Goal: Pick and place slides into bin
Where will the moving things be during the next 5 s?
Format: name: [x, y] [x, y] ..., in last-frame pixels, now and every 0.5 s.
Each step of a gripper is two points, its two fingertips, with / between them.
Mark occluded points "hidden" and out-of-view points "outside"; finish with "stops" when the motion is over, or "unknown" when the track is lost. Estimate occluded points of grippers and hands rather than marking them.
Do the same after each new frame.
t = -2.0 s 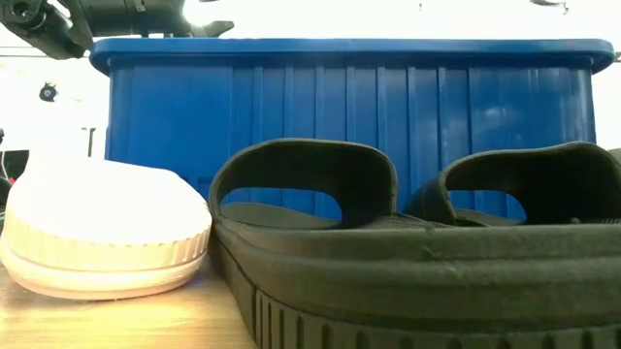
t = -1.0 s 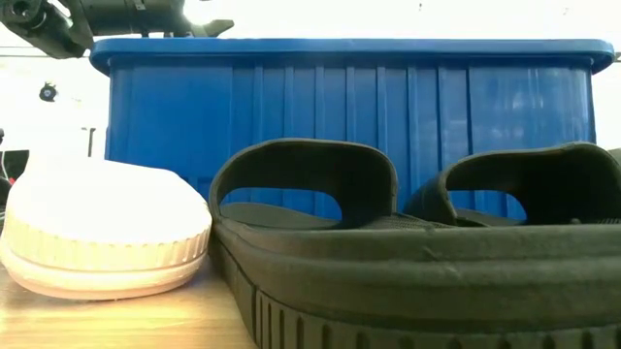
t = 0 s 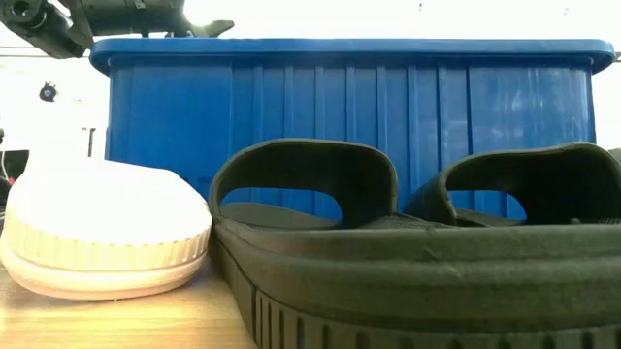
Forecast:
black slide sandal: hidden [426, 2] [435, 11] [450, 31] hidden hidden hidden hidden hidden hidden hidden
right gripper: outside outside outside [439, 43]/[448, 45] [430, 69]/[441, 71] [423, 95]/[434, 97] [421, 108]/[432, 110] [418, 121]/[430, 123] [411, 126]/[435, 128] [408, 126]/[442, 128] [415, 120]/[451, 122]

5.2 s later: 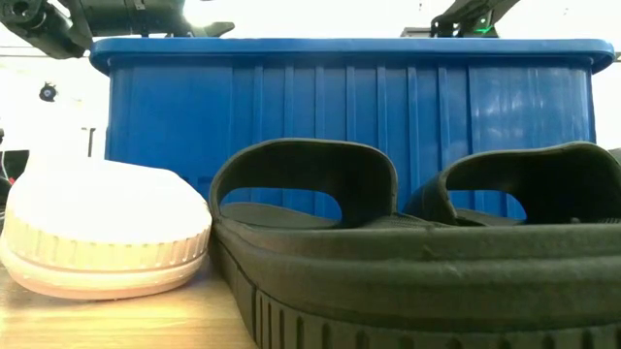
right gripper: [419, 116]/[456, 118] [431, 97]/[468, 99] [448, 71]/[483, 75] [427, 38]/[473, 50] outside outside outside outside outside outside outside

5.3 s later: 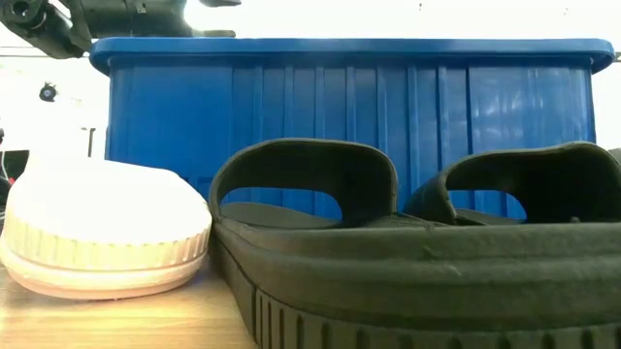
left gripper: [236, 34]/[241, 2] [236, 36]/[242, 6] [236, 37]/[243, 7] [236, 37]/[243, 7] [236, 38]/[243, 7] [236, 41]/[244, 11] [237, 45]/[246, 16] [238, 50]/[247, 21] stops
right gripper: outside [524, 50]/[576, 36] [514, 83]/[563, 77] [515, 119]/[561, 124] [499, 133]/[540, 143] [485, 130]/[519, 144] [489, 137]/[523, 156] [497, 146]/[532, 171] [491, 155]/[519, 181] [483, 169]/[505, 194] [483, 161]/[493, 180]

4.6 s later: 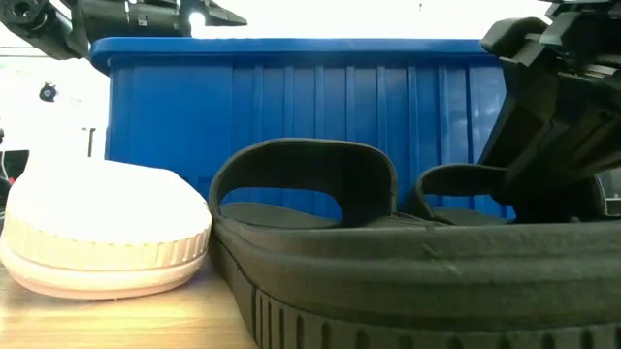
black slide sandal: [522, 220] [521, 215] [521, 210] [520, 162] [517, 109] [486, 80] [425, 42] [390, 20] hidden hidden hidden
black slide sandal: [408, 260] [408, 260] [408, 260] [394, 253] [381, 247] [388, 262] stops
white slide sandal: [104, 227] [104, 227] [104, 227] [92, 228] [80, 230] stops
right gripper: [481, 173]/[501, 198] [484, 156]/[491, 173] [483, 146]/[487, 161] [469, 115]/[474, 129] [454, 79]/[461, 91] [446, 29]/[454, 41] outside outside outside outside outside

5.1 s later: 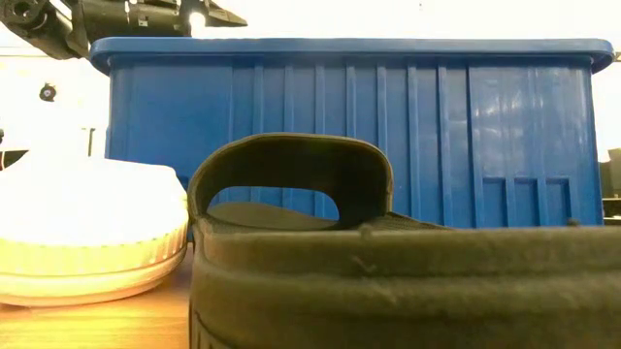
black slide sandal: hidden hidden hidden [360, 0] [363, 11] [369, 30] [382, 50] [374, 54] [366, 56] hidden hidden
left gripper: [239, 51]/[247, 23] [239, 52]/[247, 24] [239, 52]/[247, 24] [239, 52]/[247, 24] [239, 53]/[247, 26] [239, 55]/[247, 27] [239, 55]/[247, 28] [239, 55]/[247, 28] [239, 54]/[247, 26] [240, 42]/[244, 22] [241, 26]/[240, 17]
right gripper: outside outside outside outside outside outside [380, 50]/[390, 53] [370, 50]/[380, 53] [363, 52]/[372, 55] [363, 62]/[373, 65] [366, 75]/[375, 77]

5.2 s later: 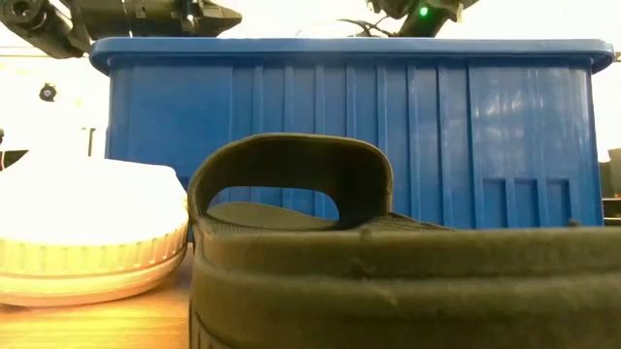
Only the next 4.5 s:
right gripper: [367, 80]/[376, 82] [357, 96]/[367, 99] [347, 112]/[357, 115] [343, 136]/[353, 139] [341, 136]/[356, 139] [337, 136]/[360, 139] [333, 136]/[366, 139] [332, 136]/[367, 139] [332, 136]/[367, 139] [326, 125]/[361, 128]

